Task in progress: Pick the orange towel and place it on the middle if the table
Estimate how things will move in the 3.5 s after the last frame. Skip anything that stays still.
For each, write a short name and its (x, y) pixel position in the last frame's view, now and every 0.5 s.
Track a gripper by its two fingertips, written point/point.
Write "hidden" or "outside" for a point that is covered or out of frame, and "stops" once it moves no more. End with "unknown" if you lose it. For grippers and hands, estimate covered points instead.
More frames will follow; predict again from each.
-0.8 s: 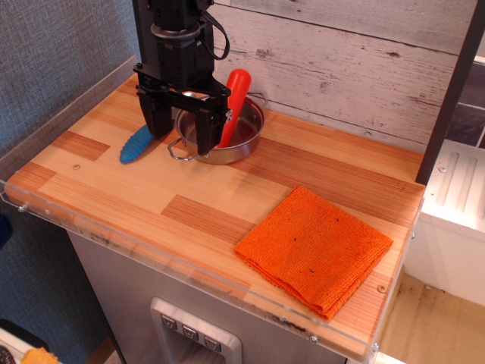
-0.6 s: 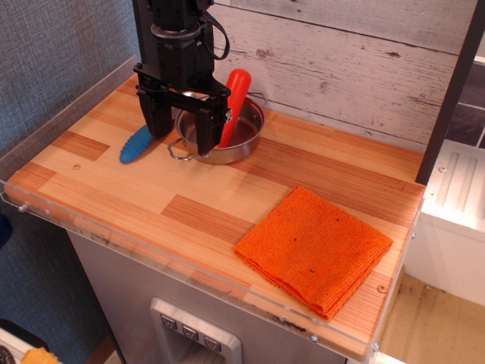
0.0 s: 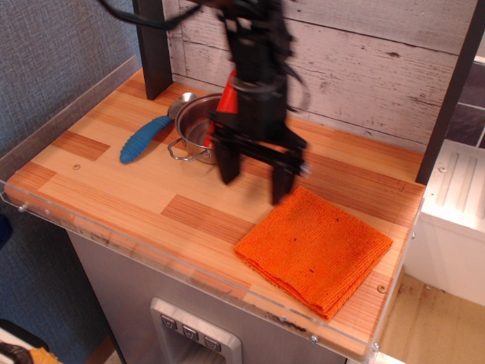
orange towel: (313, 250) (313, 250) (313, 250) (278, 236) (223, 217) (153, 197) (144, 202) (152, 204)
black robot gripper: (228, 183)/(278, 203) (277, 224)/(327, 253) (288, 237)/(337, 268) (254, 224)/(301, 252) (200, 207)/(245, 230) (132, 190)/(173, 206) (120, 193)/(162, 209) (120, 170)/(165, 188)

